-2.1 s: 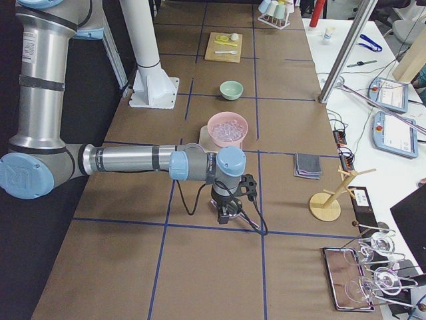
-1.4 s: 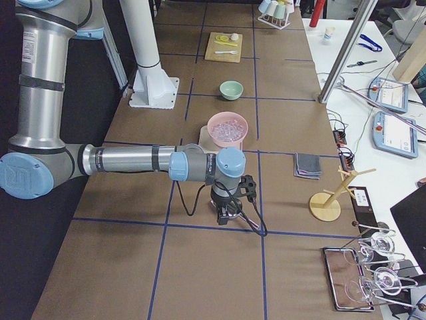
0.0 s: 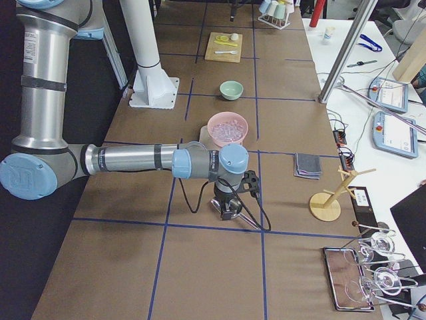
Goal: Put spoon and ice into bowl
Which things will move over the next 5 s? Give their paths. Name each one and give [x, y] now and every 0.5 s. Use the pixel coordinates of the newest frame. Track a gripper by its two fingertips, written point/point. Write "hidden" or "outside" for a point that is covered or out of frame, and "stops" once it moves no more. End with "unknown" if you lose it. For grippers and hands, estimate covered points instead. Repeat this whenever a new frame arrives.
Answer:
white plastic spoon: [226, 52] [226, 52] [226, 52] [226, 52] [226, 52] [227, 52] [228, 53] [228, 55] [227, 64] [222, 80] [223, 83]
robot's left gripper: [231, 17]/[229, 23] [227, 39]/[224, 46] [226, 46]/[224, 54] [225, 47]/[223, 55] [225, 49]/[224, 56] [225, 51]/[224, 55] [225, 53]/[225, 55] [228, 55]/[228, 57] [225, 66]/[225, 67] [221, 81]/[221, 82] [227, 88]/[227, 89]

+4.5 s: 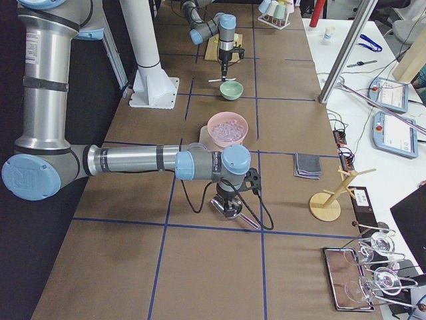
white plastic spoon: [222, 80] [223, 83] [224, 87] [224, 89] [224, 89] [224, 89] hidden hidden hidden hidden hidden
robot's left gripper: [221, 82]/[221, 83] [227, 88]/[227, 89] [228, 87]/[228, 90] [228, 84]/[228, 88] [227, 71]/[227, 75] [224, 60]/[223, 63] [221, 55]/[221, 58] stops
robot's right gripper: [221, 190]/[226, 212] [221, 190]/[225, 212] [221, 190]/[225, 212] [221, 187]/[225, 209] [230, 164]/[232, 184] [233, 134]/[234, 152] [235, 116]/[236, 131] [229, 118]/[231, 130] [227, 122]/[229, 133] [226, 126]/[228, 137] [227, 129]/[228, 136]

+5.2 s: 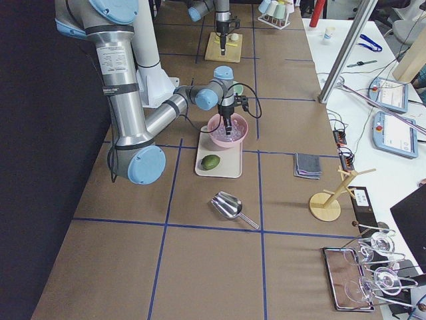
clear ice cube: [228, 134] [227, 114] [226, 99] [228, 95] [230, 91] [232, 89] [232, 92] hidden hidden [230, 95] [230, 95]
robot's left gripper: [222, 53]/[221, 56] [222, 53]/[221, 56] [222, 53]/[221, 56] [222, 52]/[221, 56] [222, 52]/[221, 56] [221, 52]/[221, 55] [220, 48]/[220, 52] [221, 38]/[220, 43] [226, 19]/[223, 24] [229, 3]/[225, 8] outside/[224, 3]
robot's right gripper: [227, 131]/[228, 134] [228, 117]/[229, 120] [227, 90]/[227, 93] [232, 82]/[231, 85] [234, 82]/[233, 86] [235, 82]/[233, 88] [237, 79]/[233, 92] [240, 99]/[238, 115] [233, 141]/[235, 160] [225, 180]/[232, 201] [219, 197]/[227, 219]

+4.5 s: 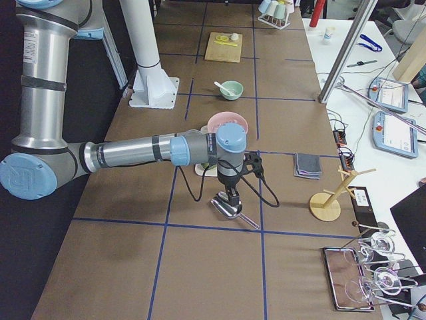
robot's left gripper: [229, 3]/[225, 7] outside/[224, 3] outside/[226, 4] [230, 0]/[229, 5] stops
robot's right gripper: [225, 181]/[232, 202] [219, 197]/[227, 219] [218, 201]/[226, 223] [216, 204]/[223, 227] [215, 206]/[222, 229] [216, 205]/[223, 228] [216, 205]/[223, 228] [218, 205]/[225, 228] [216, 207]/[223, 230] stops

